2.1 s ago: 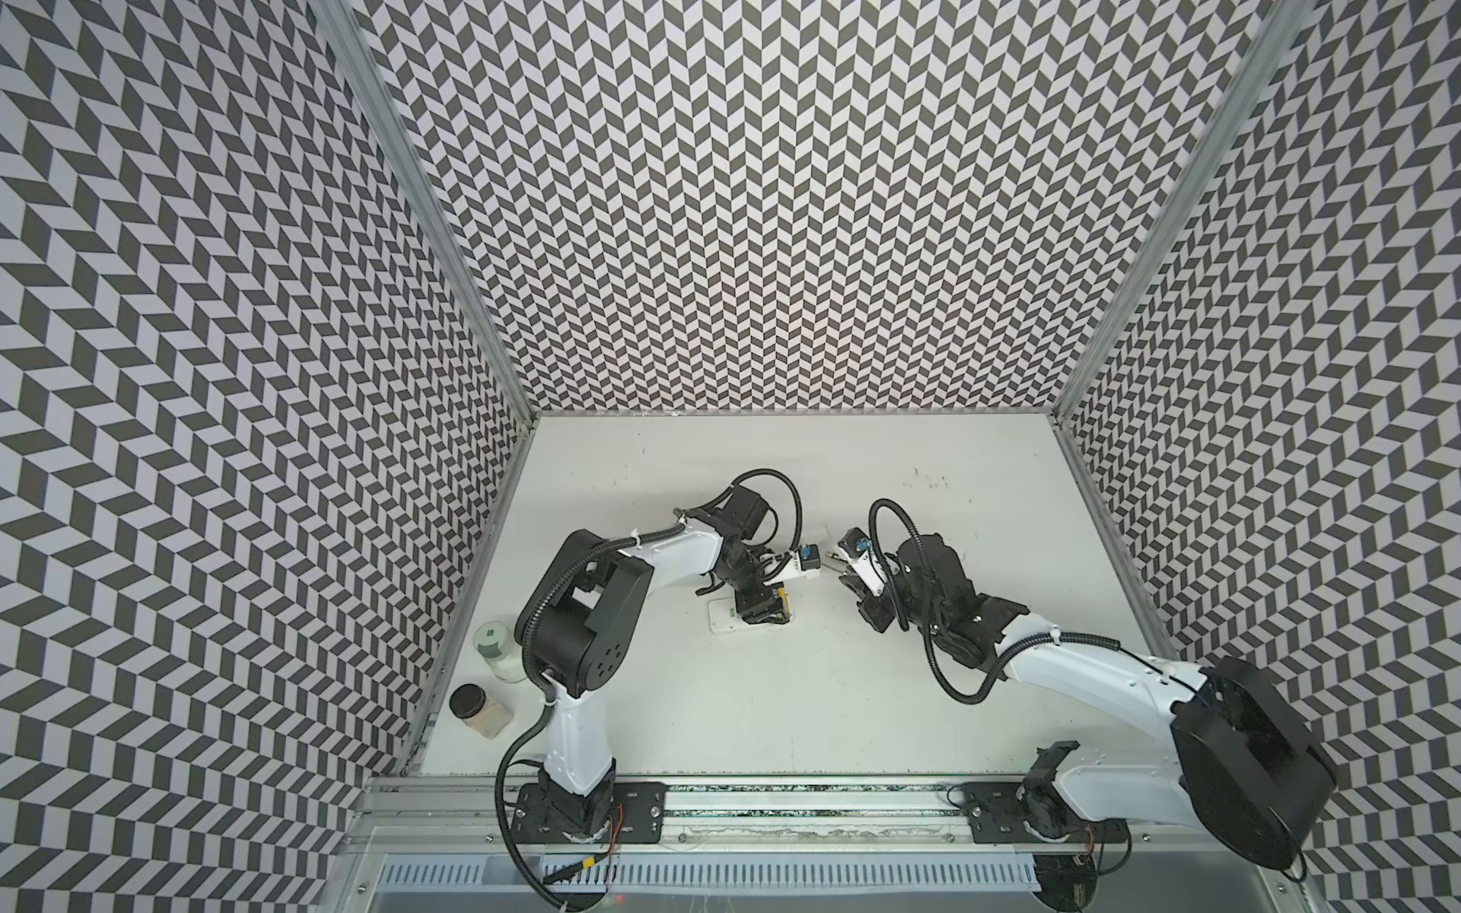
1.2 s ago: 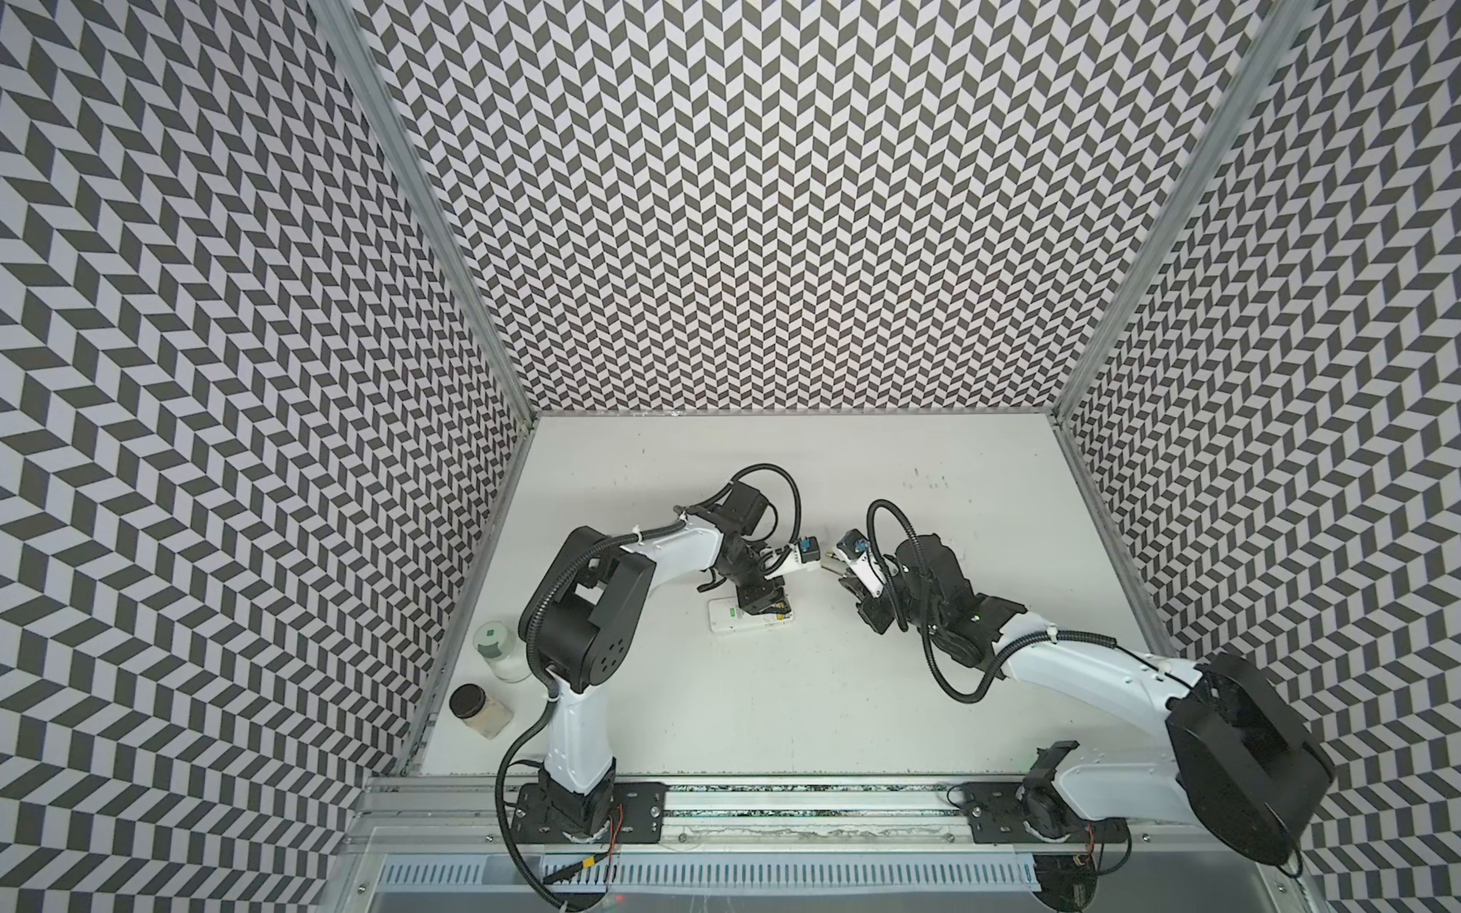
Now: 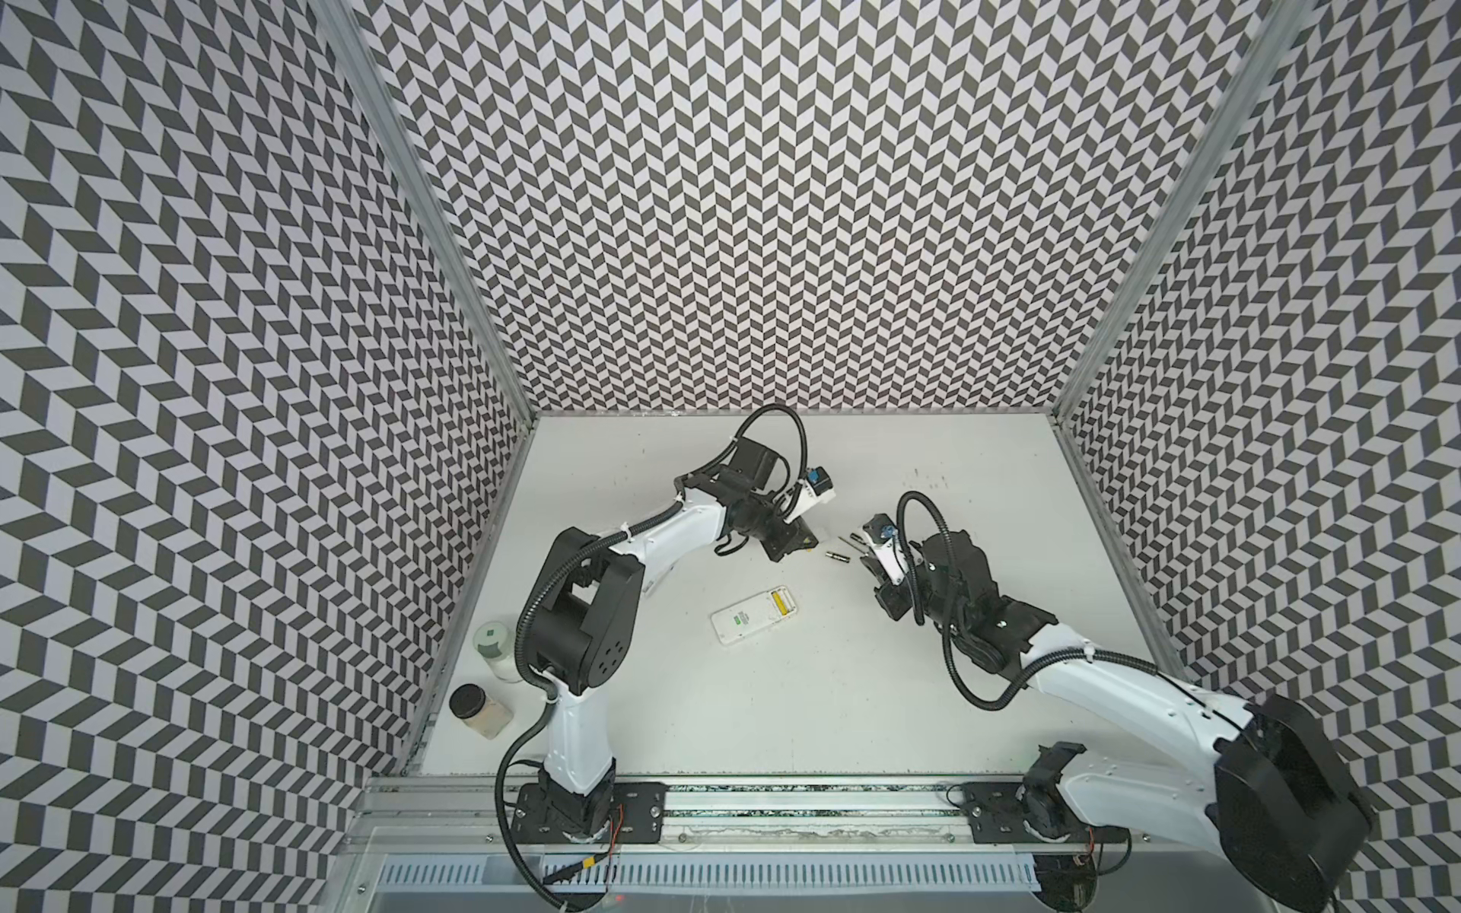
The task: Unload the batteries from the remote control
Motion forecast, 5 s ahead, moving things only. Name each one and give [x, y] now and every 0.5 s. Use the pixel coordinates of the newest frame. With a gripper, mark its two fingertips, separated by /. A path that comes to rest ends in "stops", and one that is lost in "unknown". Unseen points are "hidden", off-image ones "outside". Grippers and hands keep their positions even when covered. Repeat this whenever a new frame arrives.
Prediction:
screwdriver with clear handle: [870, 557] [881, 561] [869, 569] [854, 579] [840, 588] [835, 572] [830, 572] [826, 582] stops
robot's left gripper: [813, 539]/[815, 542] [826, 565]/[829, 567] [818, 562]/[828, 567] [804, 539]/[827, 549] [770, 520]/[806, 556] [759, 566]/[783, 615] [755, 578]/[775, 628] [768, 589]/[782, 636] [777, 597]/[785, 625] stops
robot's right gripper: [864, 558]/[870, 552] [879, 557]/[886, 551] [873, 564]/[880, 559] [860, 580]/[866, 573] [835, 594]/[840, 588] [832, 577]/[837, 574] [821, 576]/[826, 576] [817, 587]/[822, 587] stops

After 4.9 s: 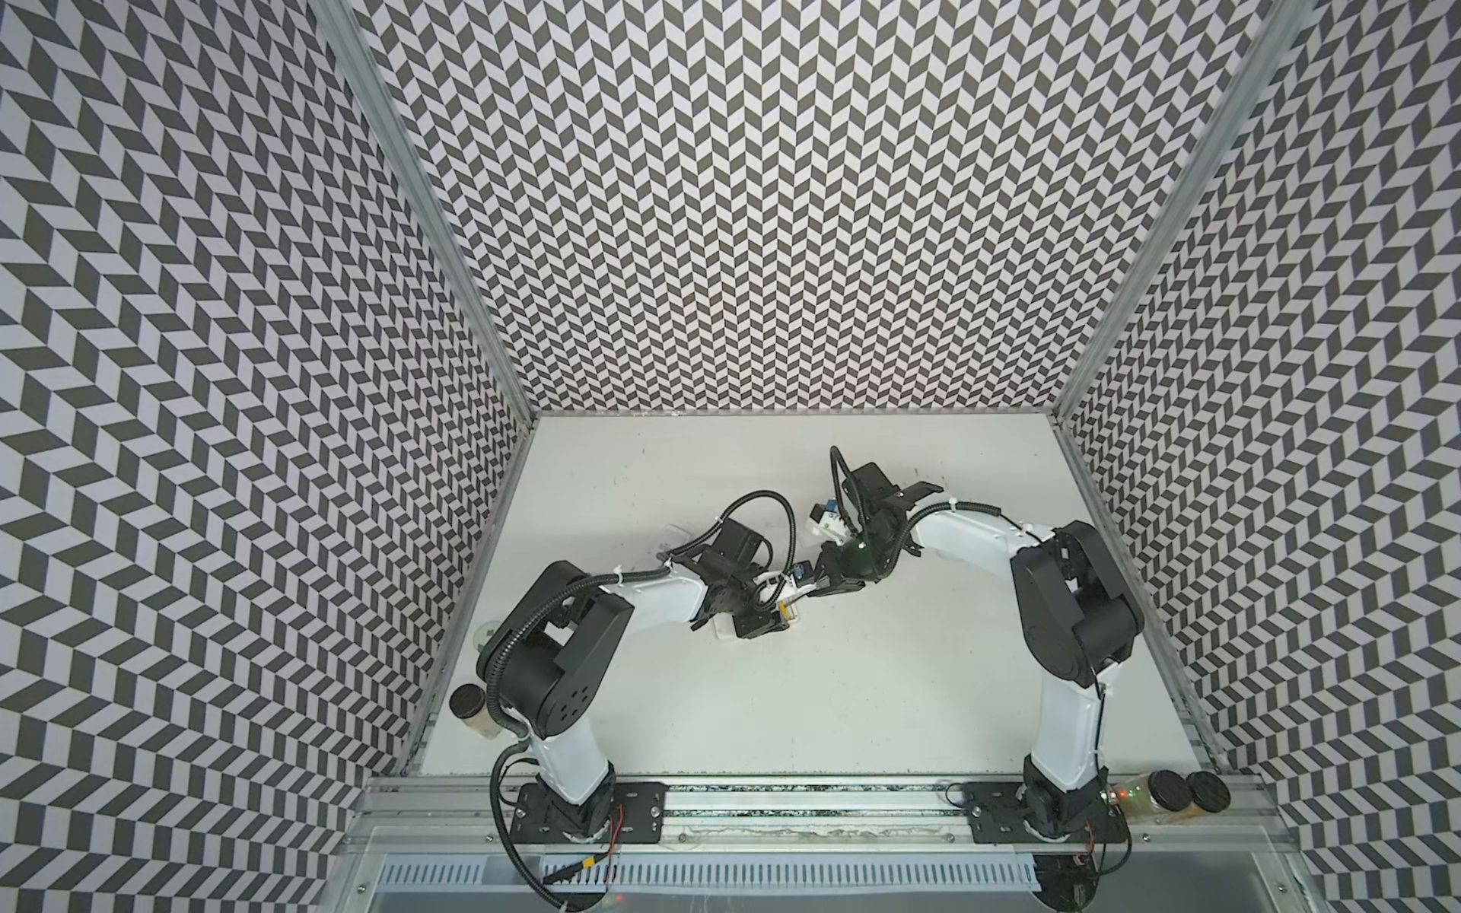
yellow battery: [785, 612] [785, 612] hidden hidden hidden [788, 607] [788, 607] [789, 607] [788, 605] [819, 564] [823, 575]
screwdriver with clear handle: [824, 587] [824, 591] [824, 594] [824, 598] [823, 598] [822, 598] [822, 598] [822, 598] [822, 598] [830, 585] [875, 572]
robot's left gripper: [777, 598]/[785, 625] [777, 598]/[785, 625] [779, 594]/[788, 628] [782, 595]/[788, 622] [780, 594]/[786, 619] [778, 585]/[784, 605] [779, 577]/[787, 604] [778, 581]/[783, 609] [780, 590]/[782, 603] [787, 586]/[788, 590] [819, 568]/[822, 574]
robot's right gripper: [807, 594]/[812, 594] [810, 596]/[814, 598] [810, 597]/[814, 599] [812, 603]/[816, 605] [812, 601]/[816, 602] [812, 601]/[816, 603] [812, 600]/[816, 602] [813, 599]/[817, 601] [814, 599]/[818, 601] [817, 594]/[822, 596] [871, 569]/[876, 570]

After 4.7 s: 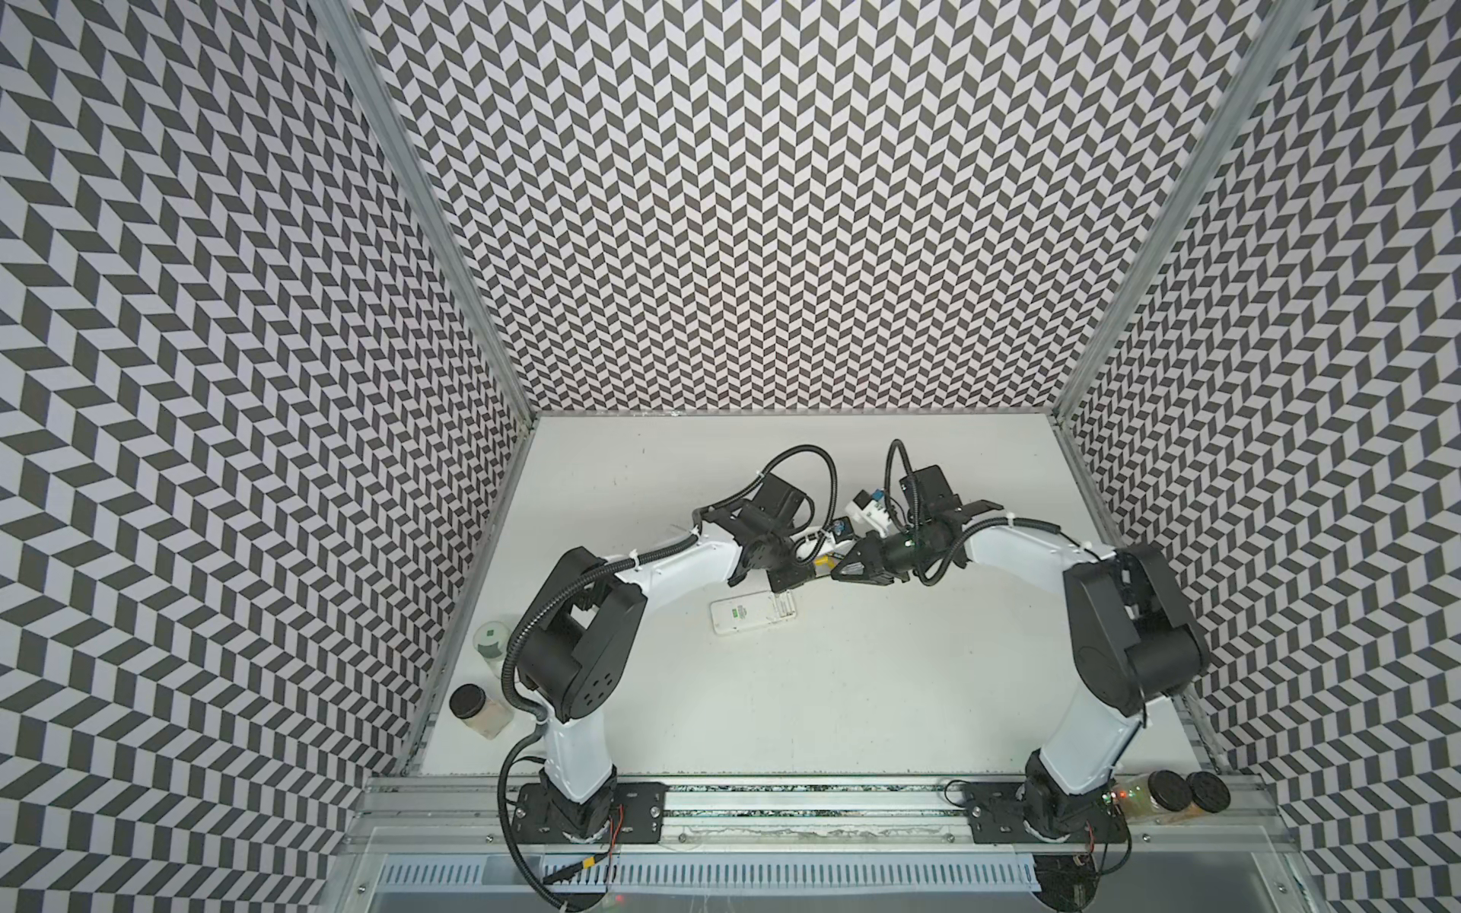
screwdriver with clear handle: [838, 573] [908, 571] [920, 564] [926, 557] [900, 569] [872, 581] [858, 580] stops
robot's left gripper: [810, 562]/[812, 566] [822, 583]/[824, 589] [814, 577]/[822, 599] [808, 543]/[823, 581] [722, 501]/[756, 538] [660, 490]/[707, 514] [626, 497]/[677, 511] [611, 510]/[664, 518] [602, 534]/[656, 544] [596, 522]/[651, 532] [595, 521]/[651, 531]
robot's right gripper: [834, 574]/[838, 575] [906, 572]/[911, 574] [921, 567]/[927, 568] [920, 553]/[927, 555] [915, 564]/[927, 567] [915, 546]/[939, 551] [930, 512]/[981, 519] [951, 502]/[1010, 506] [964, 518]/[1025, 524] [974, 520]/[1034, 528] [977, 517]/[1037, 525]

